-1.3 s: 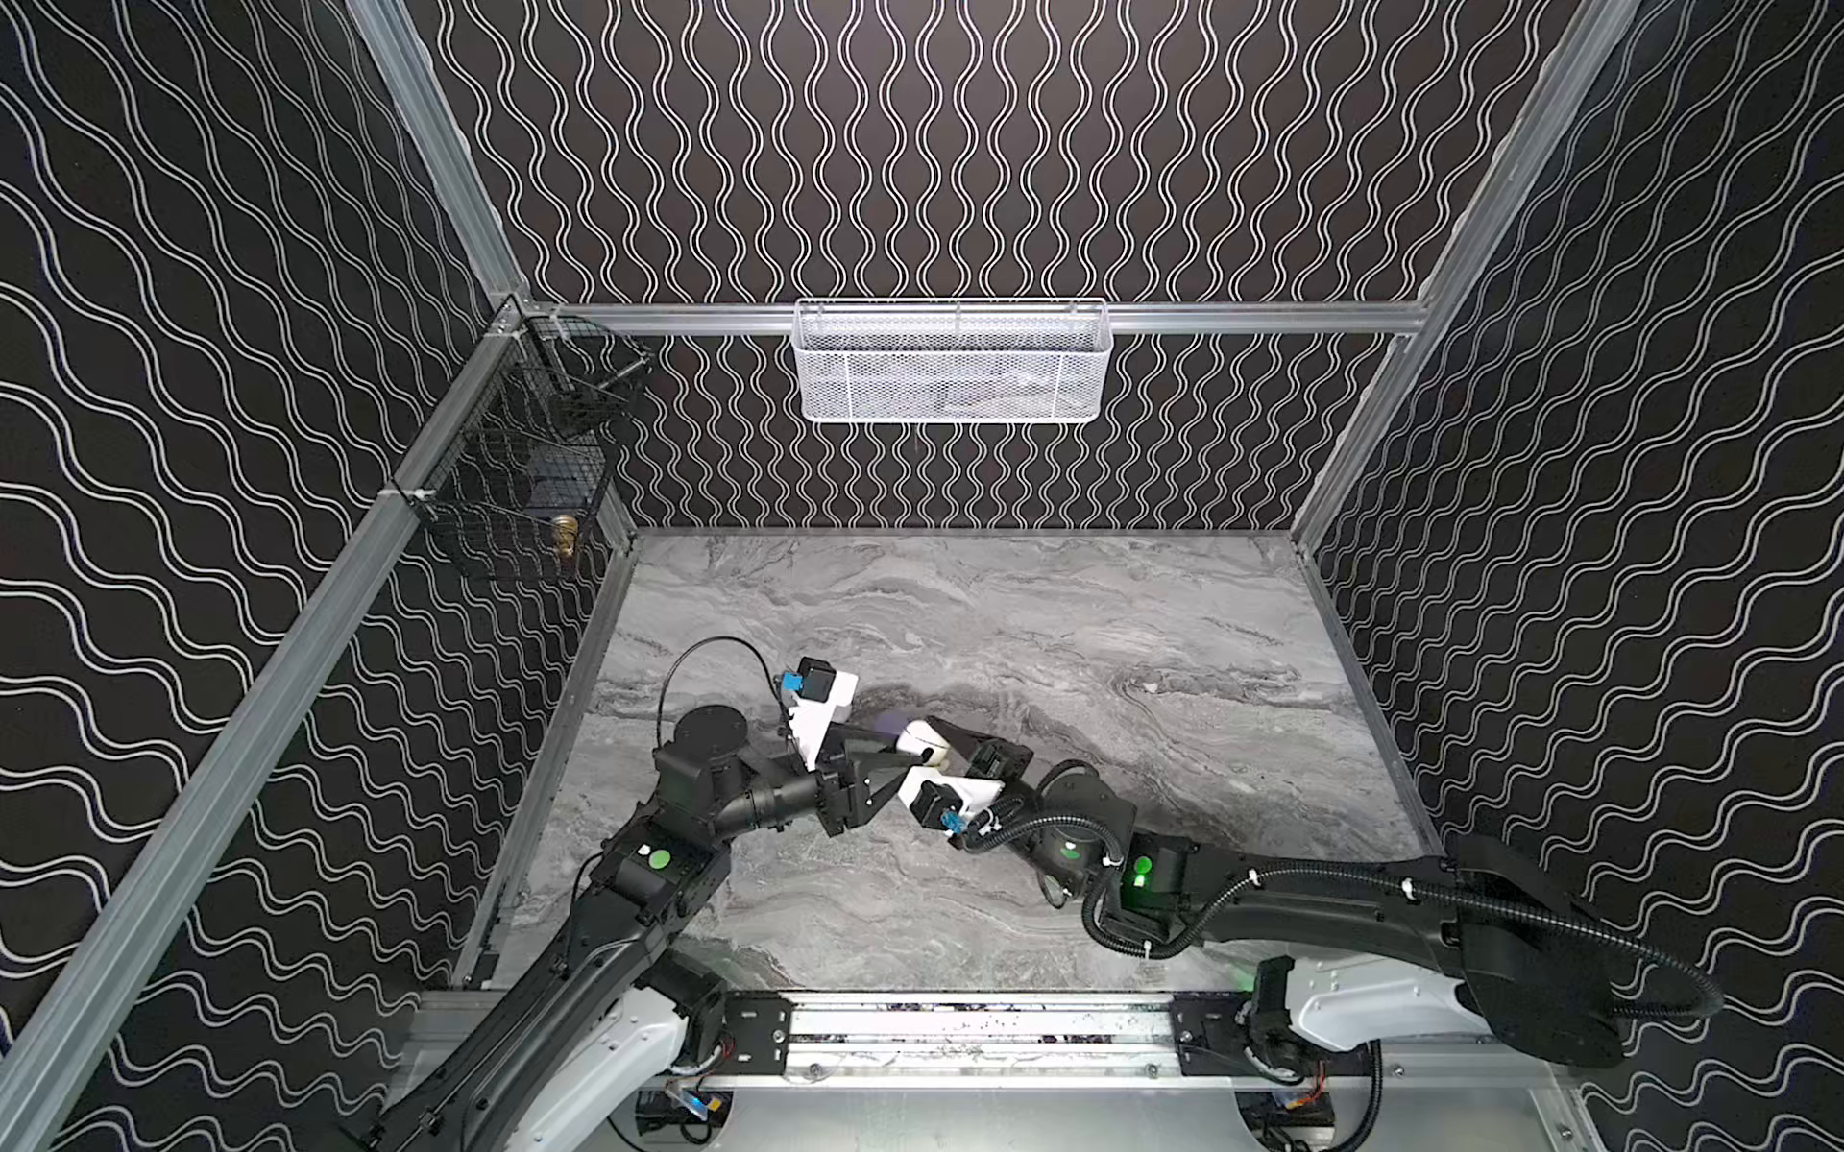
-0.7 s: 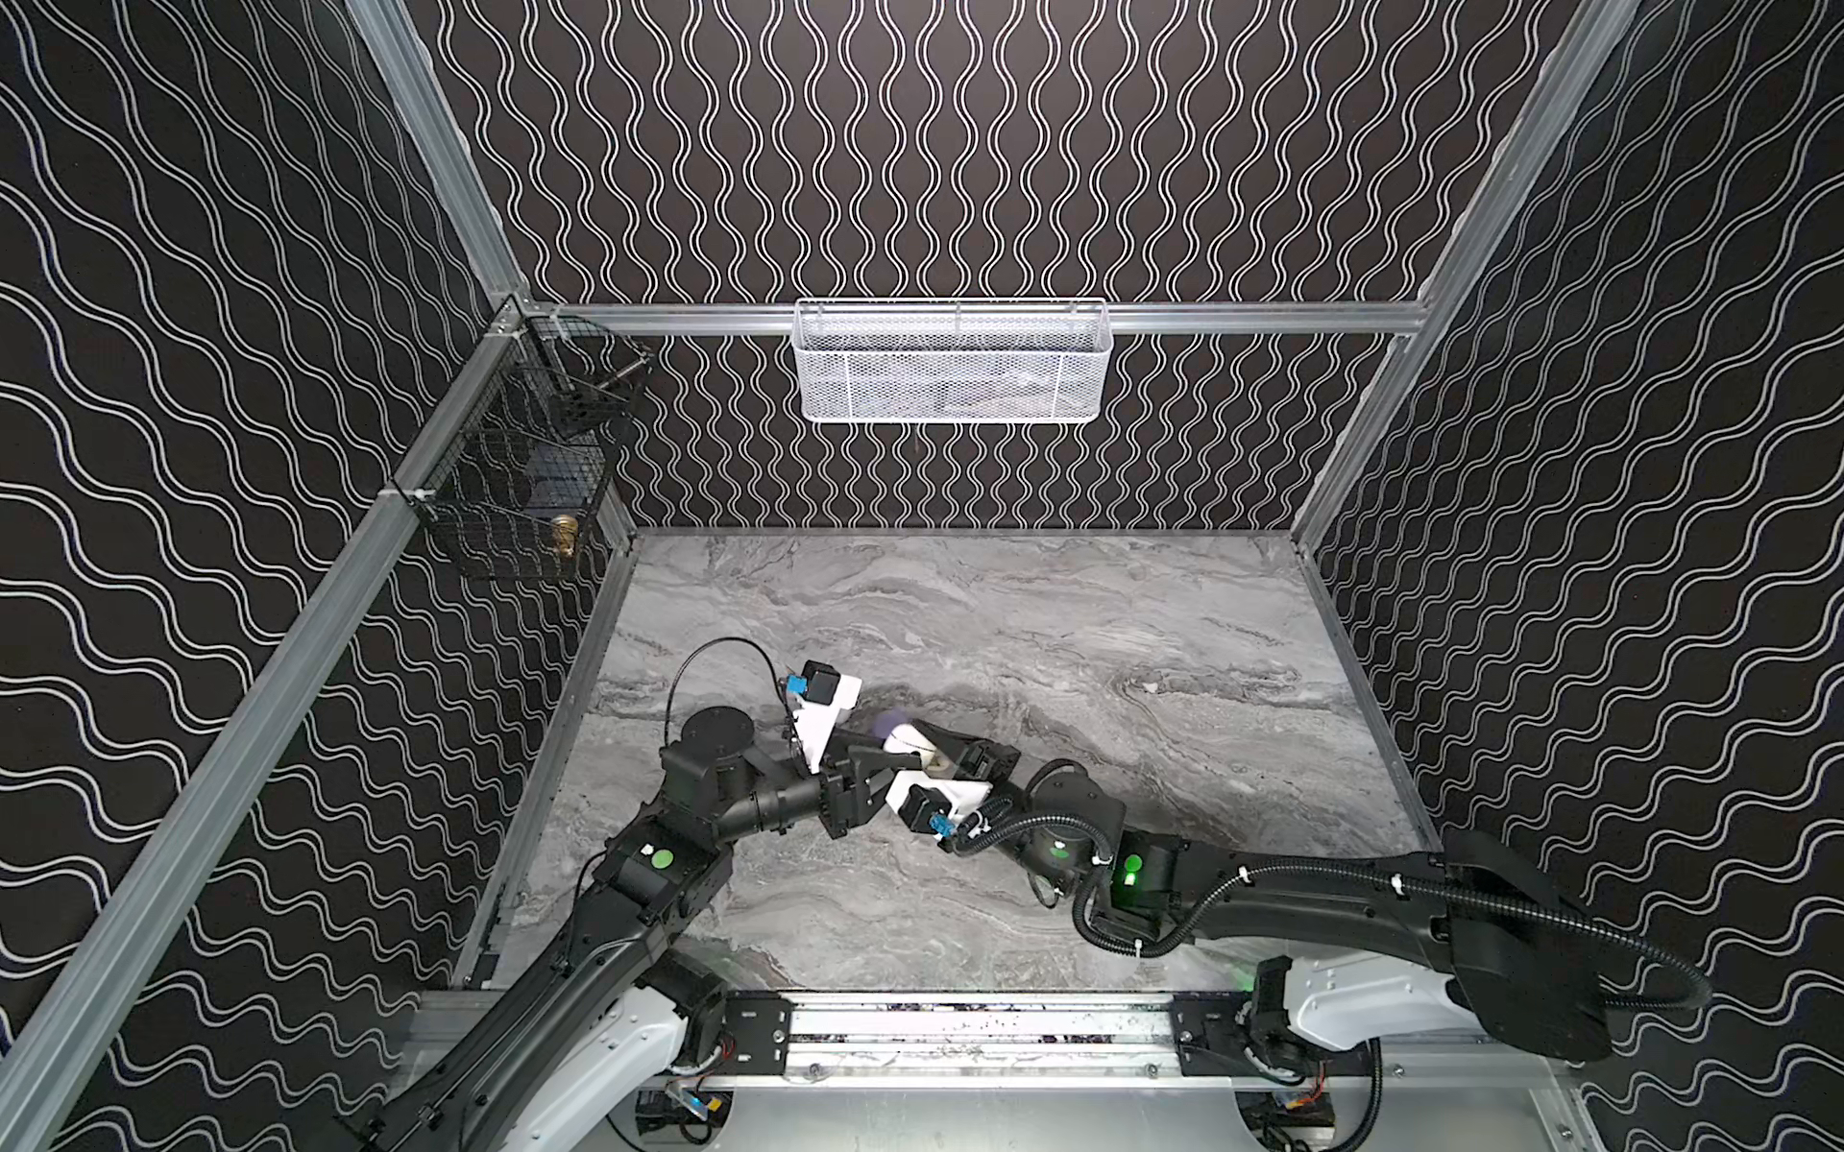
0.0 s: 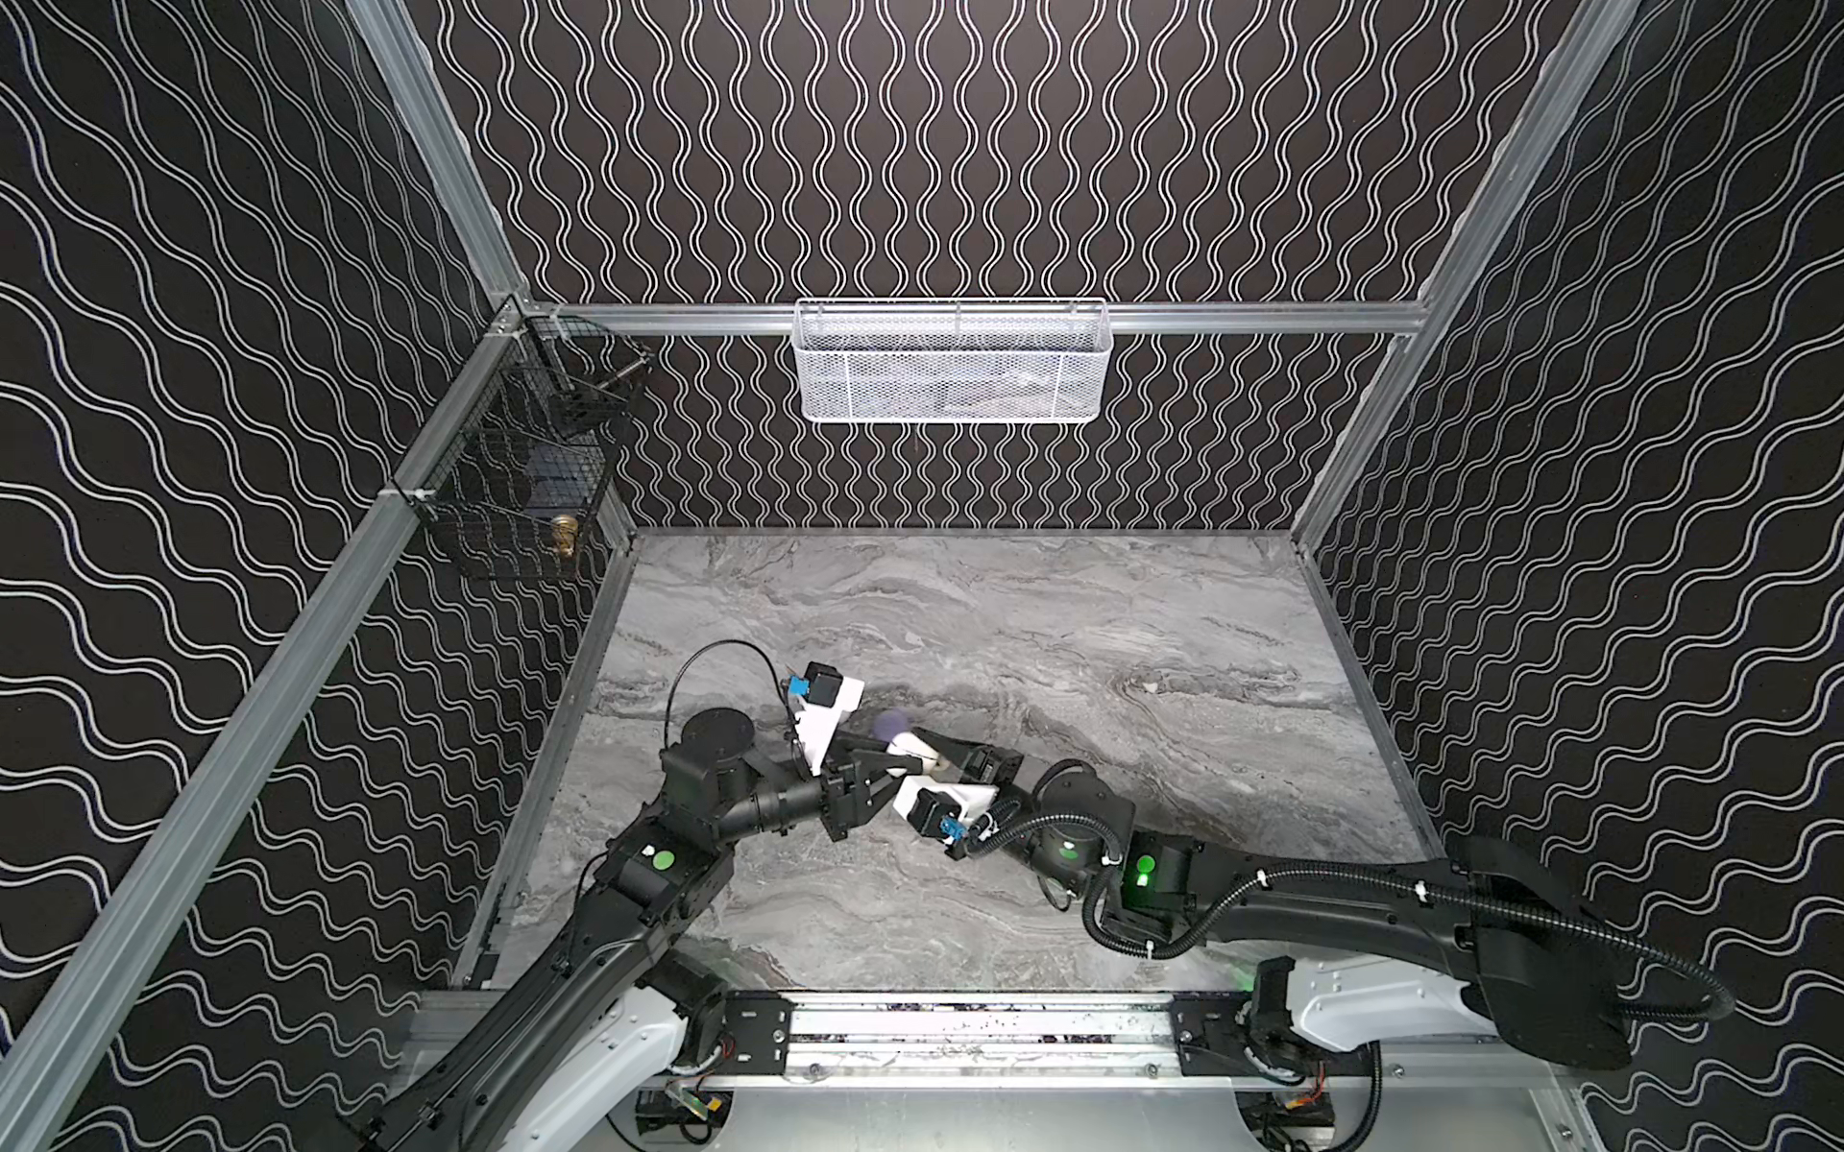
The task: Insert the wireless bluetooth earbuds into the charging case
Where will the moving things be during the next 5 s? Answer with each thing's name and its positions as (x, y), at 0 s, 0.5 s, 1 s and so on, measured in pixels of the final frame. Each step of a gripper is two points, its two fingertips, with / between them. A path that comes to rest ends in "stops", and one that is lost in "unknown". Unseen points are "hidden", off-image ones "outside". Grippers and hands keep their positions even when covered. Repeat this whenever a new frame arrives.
cream charging case: (913, 749) (918, 756) (923, 762) (928, 769) (928, 781) (928, 781) (930, 773) (928, 763) (900, 740) (866, 717) (864, 719)
left gripper: (919, 757)/(922, 769) (919, 758)/(927, 774) (919, 759)/(932, 779) (919, 760)/(936, 783) (923, 773)/(940, 796) (925, 775)/(942, 798) (925, 770)/(942, 793) (921, 763)/(939, 786) (891, 745)/(911, 761) (858, 726)/(881, 737) (856, 726)/(879, 739)
right gripper: (885, 755)/(919, 729) (903, 764)/(935, 732) (921, 774)/(952, 734) (939, 783)/(968, 737) (935, 775)/(966, 733) (933, 768)/(963, 729) (933, 760)/(959, 724) (933, 742)/(961, 704) (953, 740)/(980, 696) (972, 782)/(980, 743) (938, 792)/(944, 756)

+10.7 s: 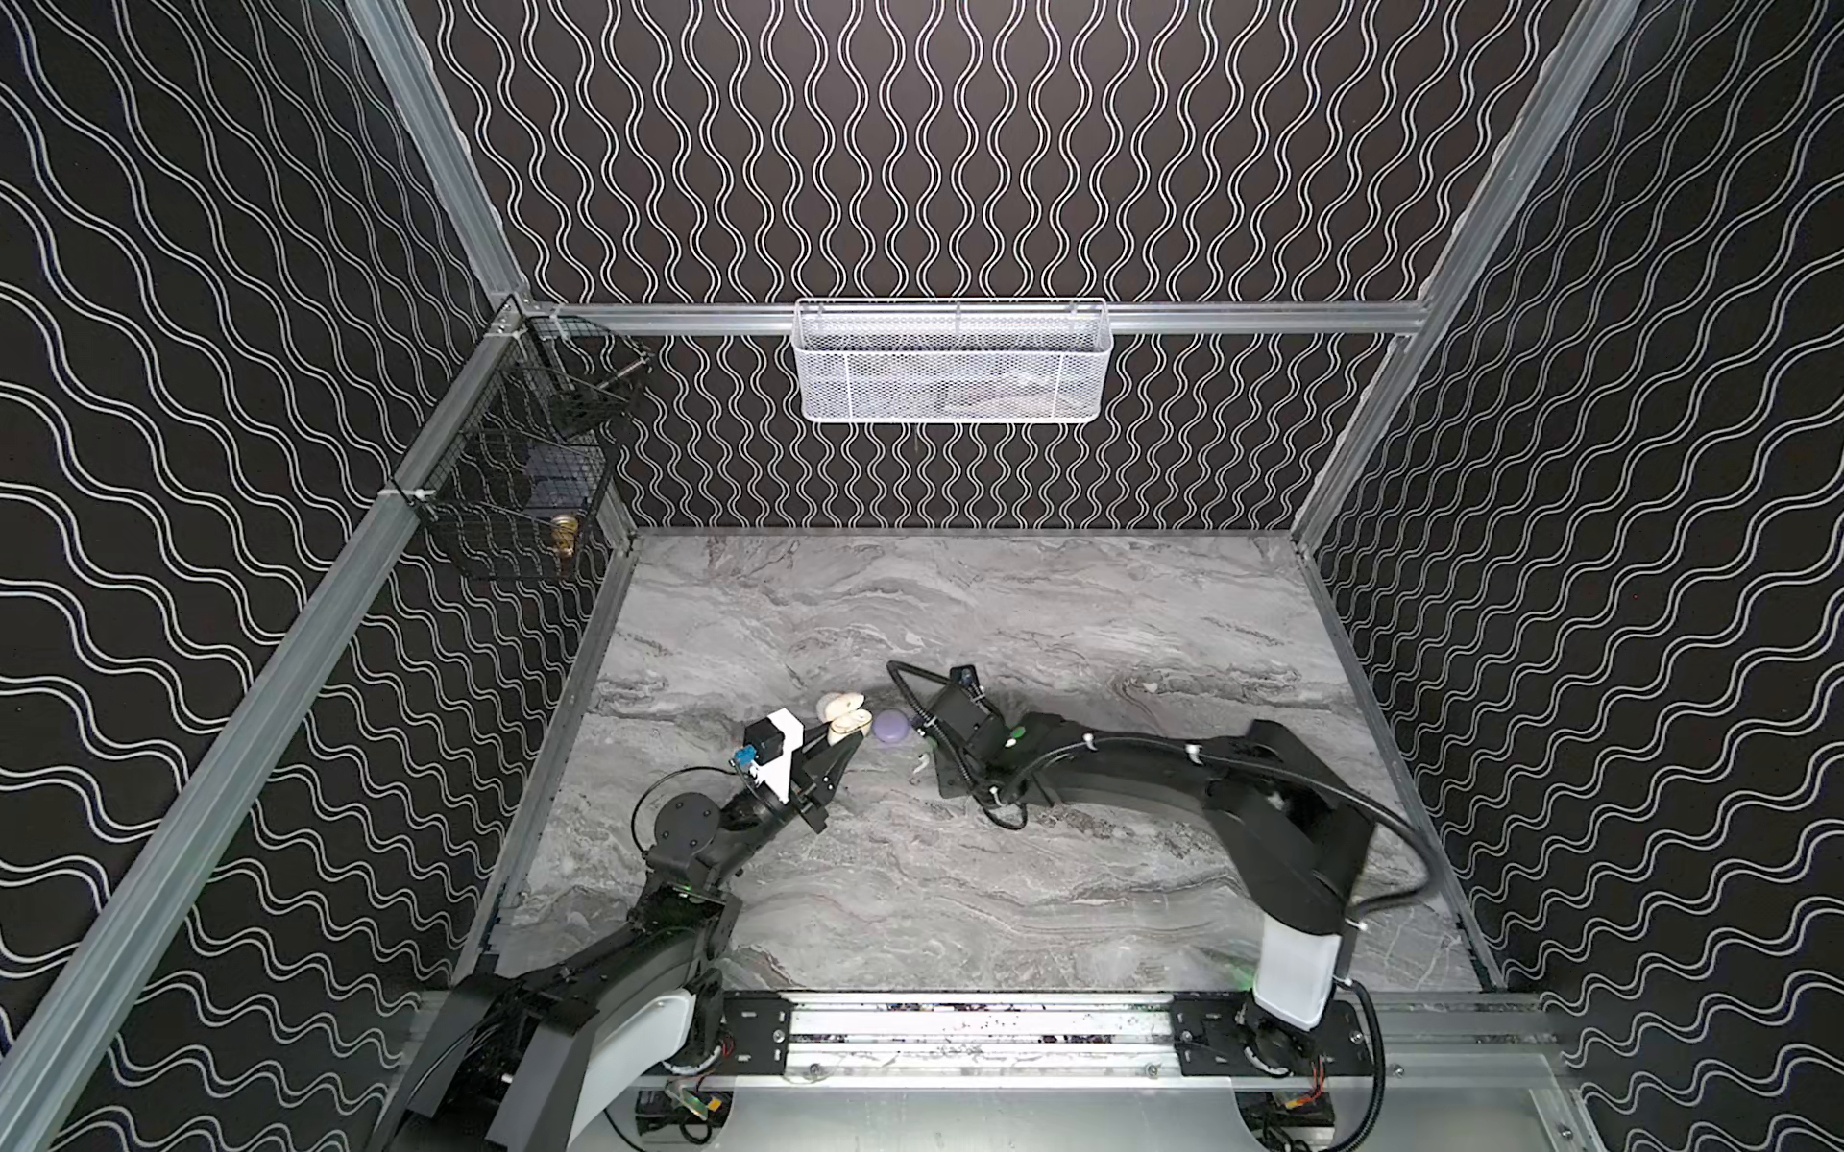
cream charging case: (844, 714) (868, 736) (880, 761) stops
first cream earbud: hidden (928, 723) (907, 760) (890, 764) stops
left gripper: (836, 723)/(862, 732) (857, 742)/(883, 758) (866, 767)/(892, 786) (867, 772)/(893, 792) (867, 772)/(893, 792) (867, 774)/(893, 792) (868, 775)/(894, 795) (870, 777)/(896, 800) (872, 780)/(898, 803) (864, 774)/(890, 794) (862, 772)/(889, 790)
right gripper: (942, 775)/(945, 766) (928, 736)/(933, 730) (904, 768)/(915, 757) (890, 766)/(901, 755) (892, 763)/(904, 752) (886, 766)/(898, 752) (888, 767)/(900, 752) (892, 771)/(906, 757) (900, 781)/(915, 767) (890, 783)/(907, 764) (899, 793)/(930, 759)

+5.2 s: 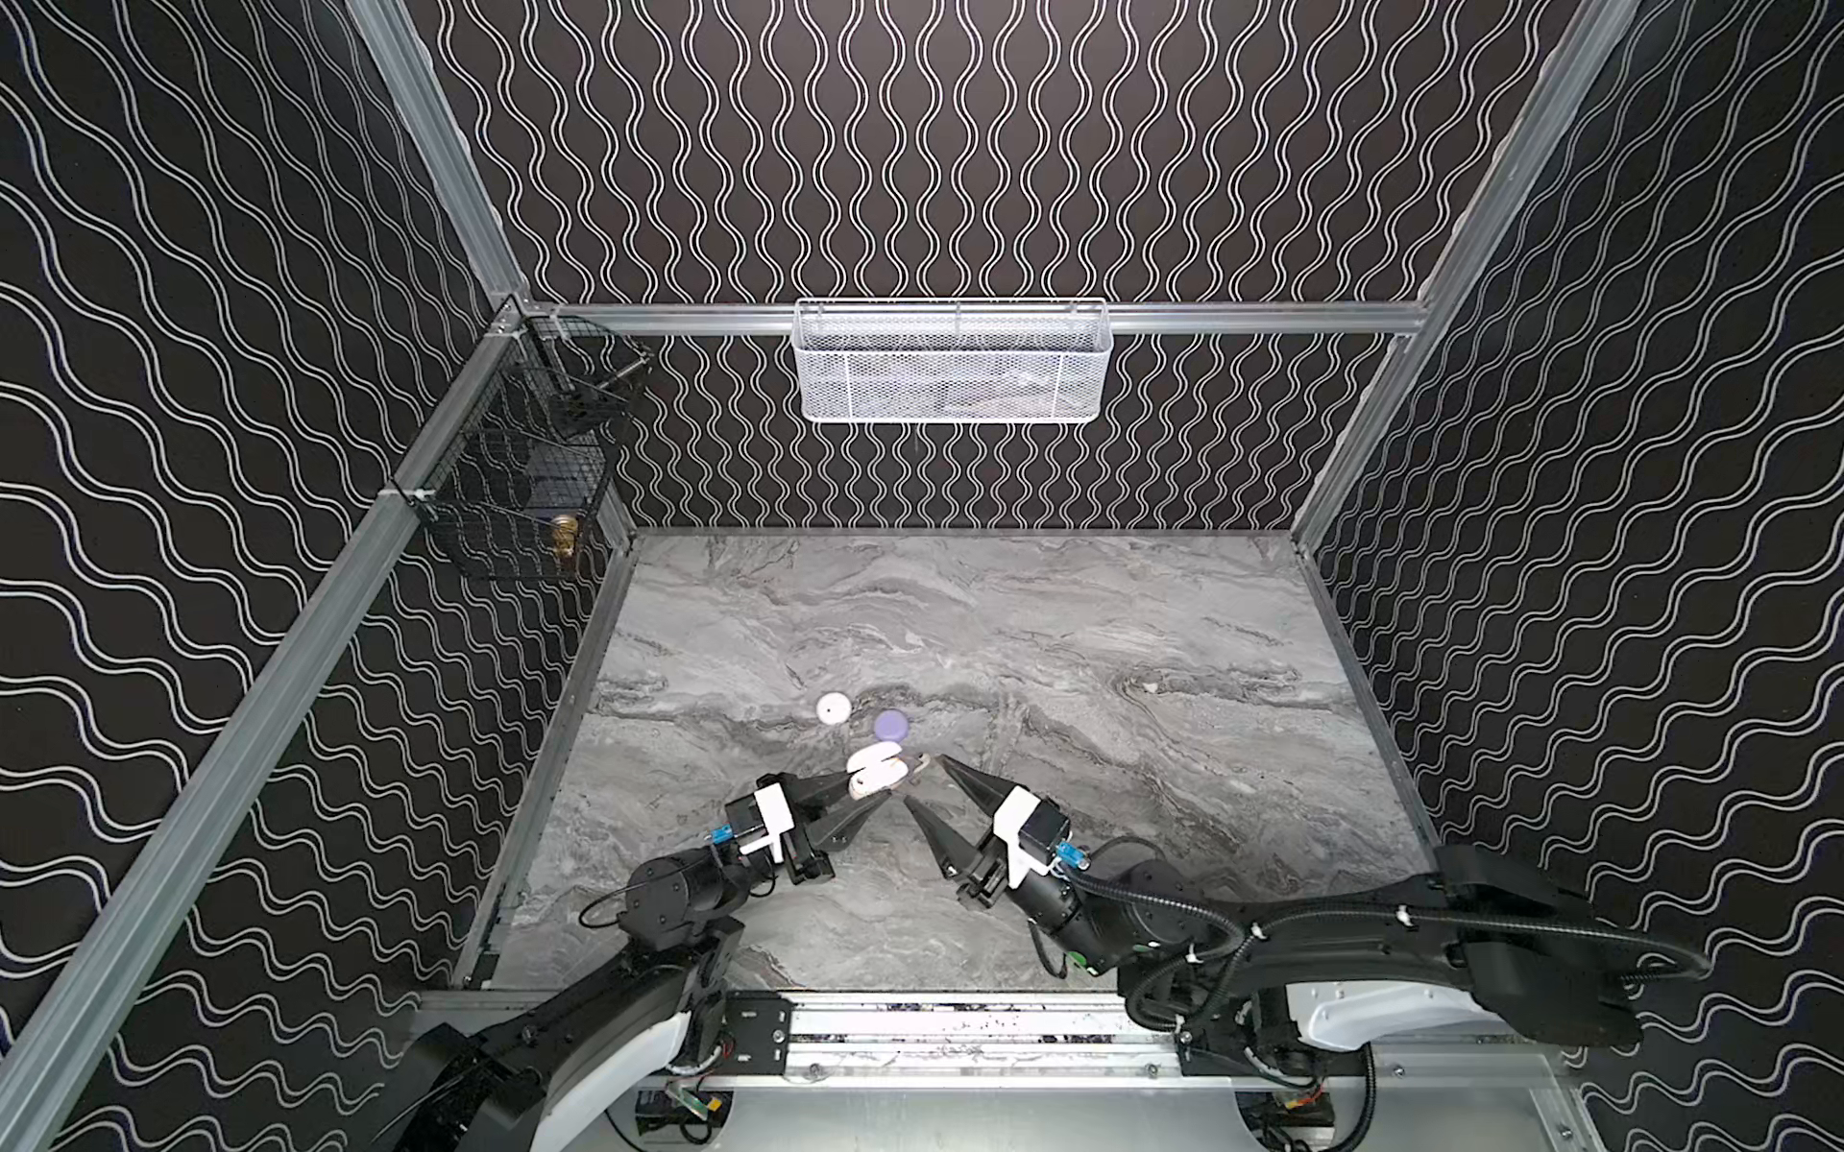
cream charging case: (876, 766) (874, 768) (864, 755) (838, 718) stops
first cream earbud: (890, 769) hidden hidden (852, 721) stops
left gripper: (862, 772)/(890, 789) (862, 772)/(889, 791) (853, 759)/(880, 776) (830, 727)/(858, 735) stops
right gripper: (905, 798)/(942, 757) (897, 780)/(915, 759) (912, 737)/(921, 729) (962, 700)/(970, 684) (923, 774)/(928, 745) (909, 776)/(919, 750) stops

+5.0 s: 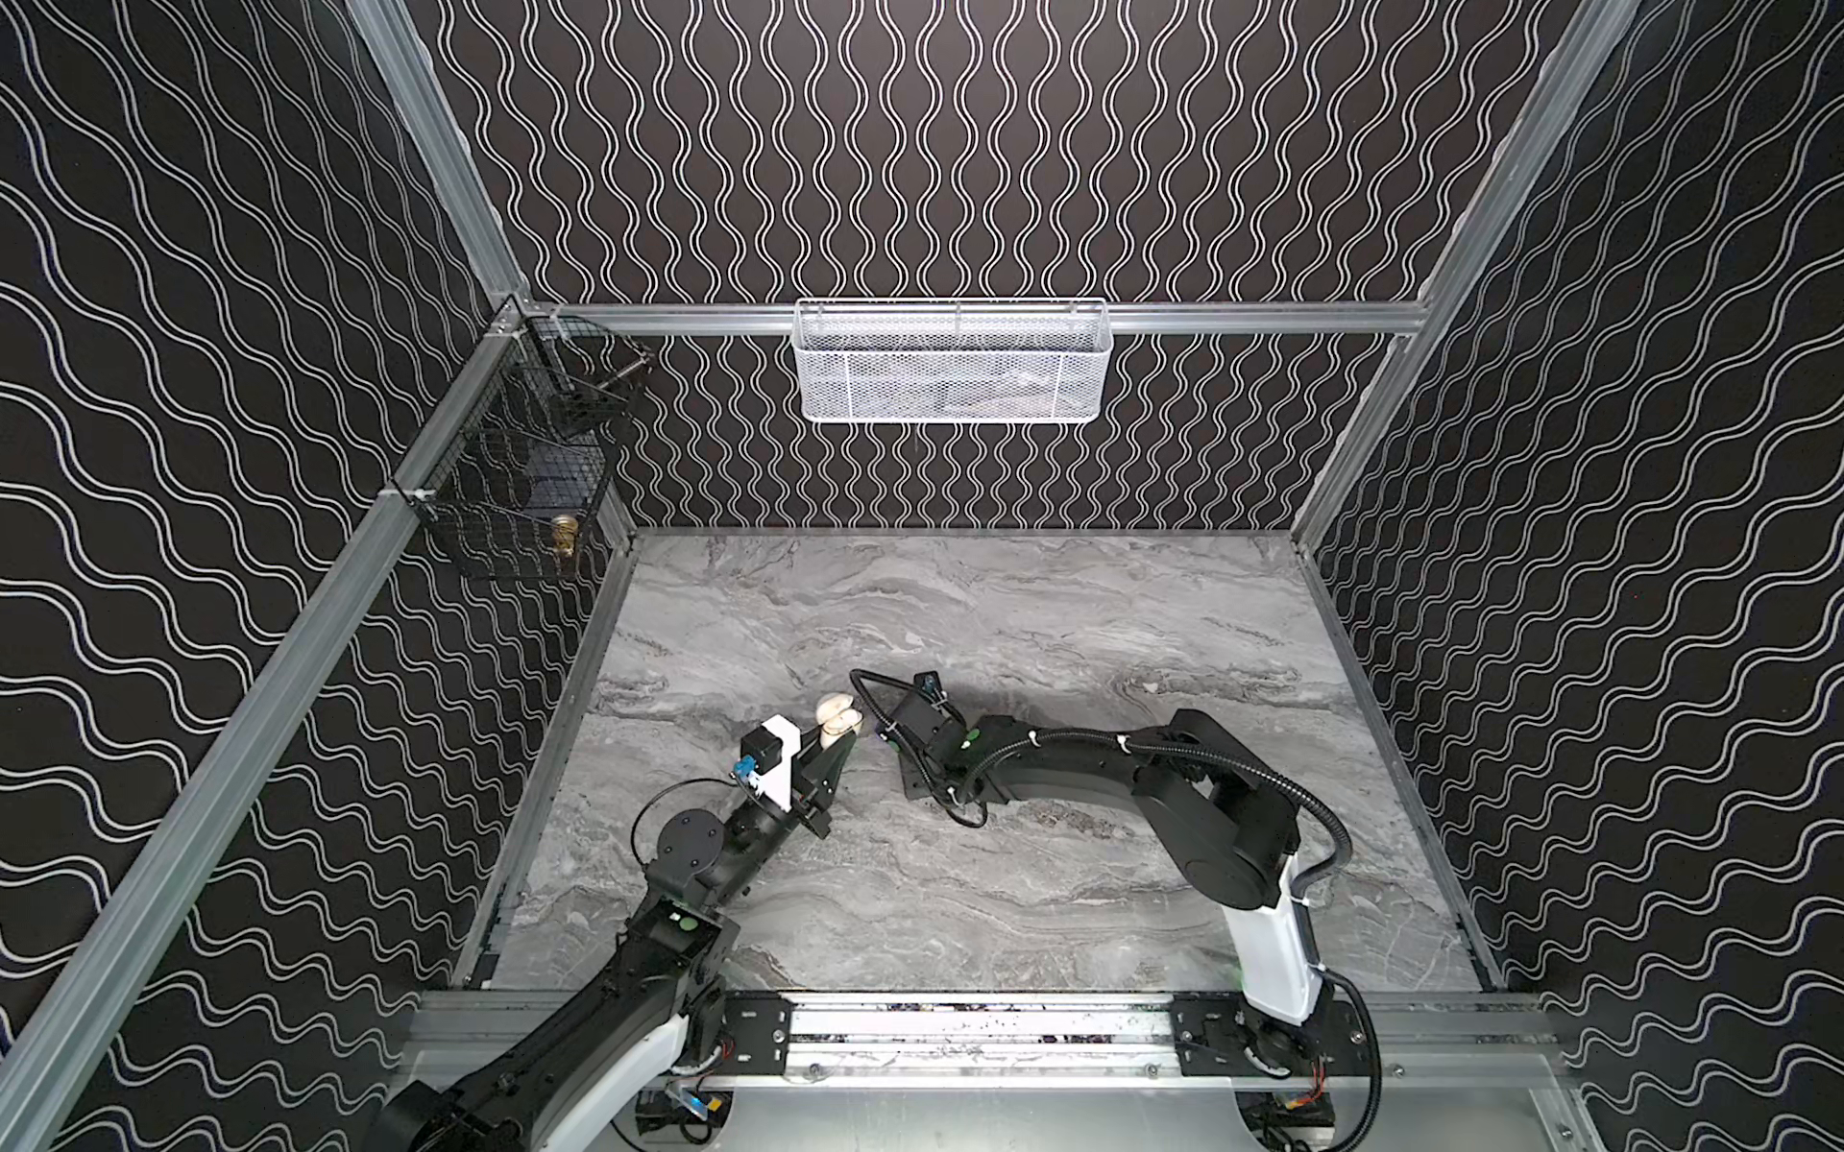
right gripper: (911, 783)/(919, 763) (912, 777)/(919, 765) (903, 765)/(909, 756) (883, 746)/(891, 738) (864, 728)/(872, 719) (844, 733)/(853, 721) stops

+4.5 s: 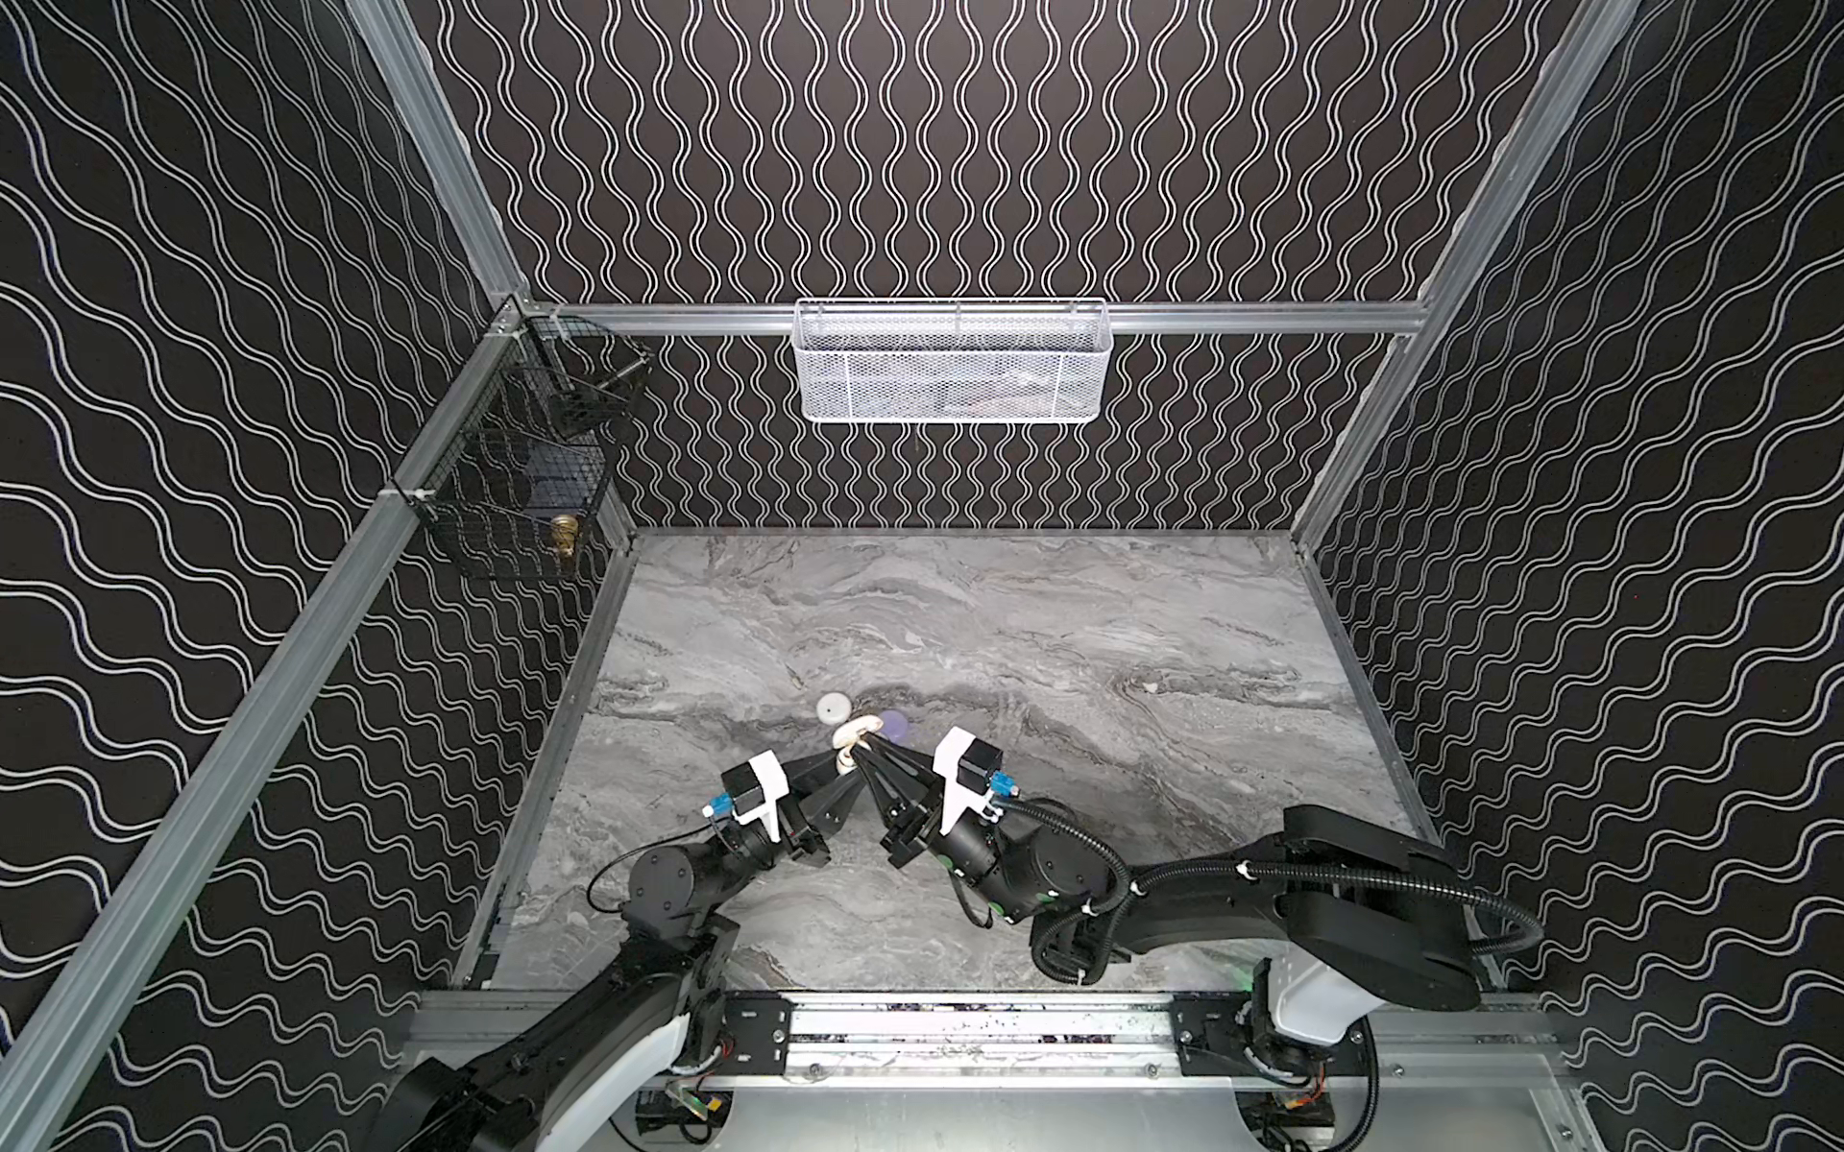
right gripper: (853, 749)/(862, 737) (846, 744)/(854, 732) (838, 739)/(847, 728) (838, 740)/(847, 729) (847, 752)/(859, 740) (851, 754)/(864, 741) (868, 767)/(891, 747) (876, 782)/(903, 759) (858, 790)/(864, 782) (874, 756)/(883, 750) (885, 746)/(895, 741)

